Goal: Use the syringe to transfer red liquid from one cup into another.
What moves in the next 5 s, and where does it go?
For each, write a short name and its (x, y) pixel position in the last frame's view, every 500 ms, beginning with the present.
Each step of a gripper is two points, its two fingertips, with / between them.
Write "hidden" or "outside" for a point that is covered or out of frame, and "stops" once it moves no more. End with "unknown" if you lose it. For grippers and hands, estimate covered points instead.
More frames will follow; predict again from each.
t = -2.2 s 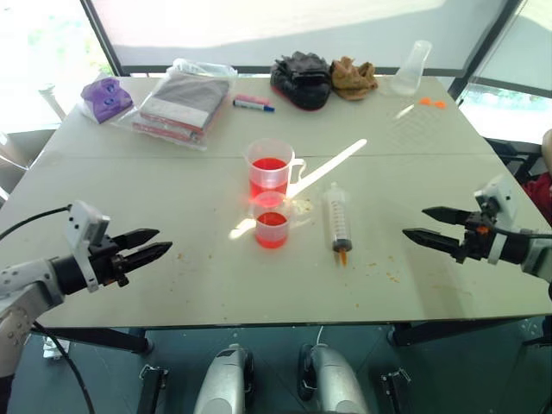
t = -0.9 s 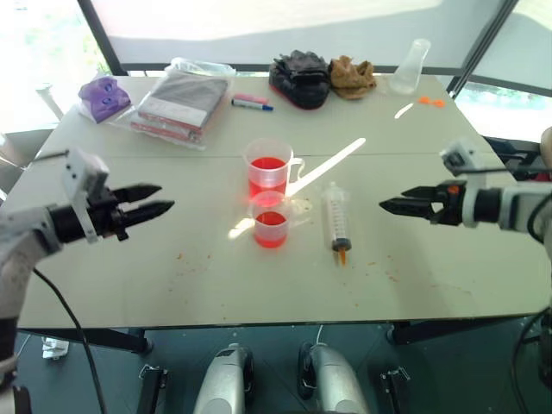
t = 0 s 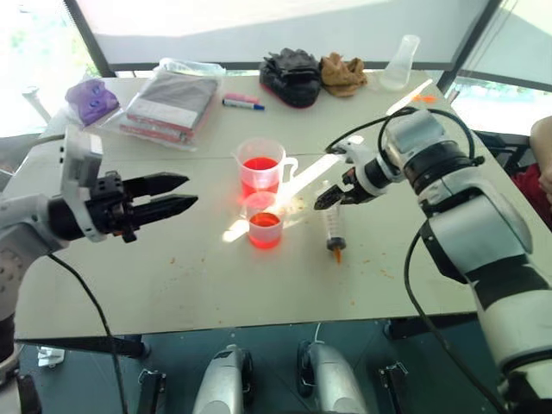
clear plastic syringe: (332, 220) (332, 221) (306, 185) (274, 139) (246, 104) (248, 114) (250, 124) (253, 125) (258, 124) (262, 122) (258, 115)
left gripper: (189, 179)/(198, 198) (191, 201)/(197, 223) (190, 150)/(199, 171) (188, 84)/(201, 104) (201, 33)/(216, 52) (222, 54)/(232, 67) (243, 74)/(249, 82) (248, 76)/(252, 82) (250, 72)/(253, 79) (251, 68)/(254, 75) (238, 55)/(246, 68)
right gripper: (314, 208)/(321, 198) (312, 213)/(320, 203) (288, 177)/(302, 167) (259, 132)/(278, 123) (232, 100)/(257, 91) (235, 113)/(257, 103) (238, 127)/(258, 114) (240, 129)/(261, 117) (245, 128)/(265, 117) (250, 127)/(270, 118) (246, 121)/(267, 112)

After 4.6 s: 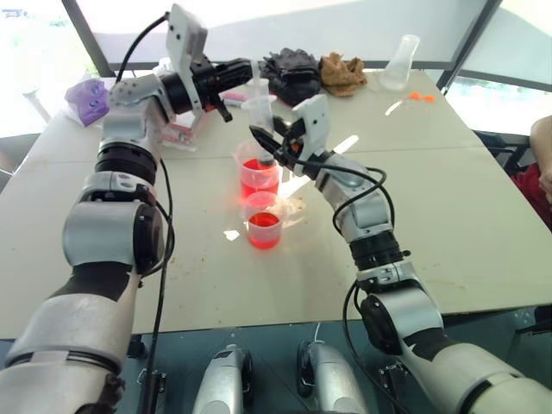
clear plastic syringe: (261, 121) (257, 113) (254, 105) (257, 90) (262, 105) (266, 128) (267, 145) (265, 156) (263, 163) (266, 148) (303, 144)
left gripper: (250, 63)/(254, 71) (235, 53)/(245, 68) (219, 43)/(235, 65) (179, 78)/(191, 93) (176, 79)/(191, 95) (229, 63)/(241, 84) (259, 61)/(266, 85) (261, 82)/(265, 98) (259, 102)/(261, 111) (247, 102)/(253, 115) (211, 121)/(224, 136)
right gripper: (249, 126)/(269, 117) (245, 120)/(266, 111) (241, 114)/(263, 104) (243, 97)/(268, 89) (246, 114)/(274, 105) (250, 136)/(276, 126) (251, 152)/(277, 142) (249, 162)/(274, 151) (247, 165)/(272, 154) (250, 147)/(277, 137) (288, 137)/(309, 130)

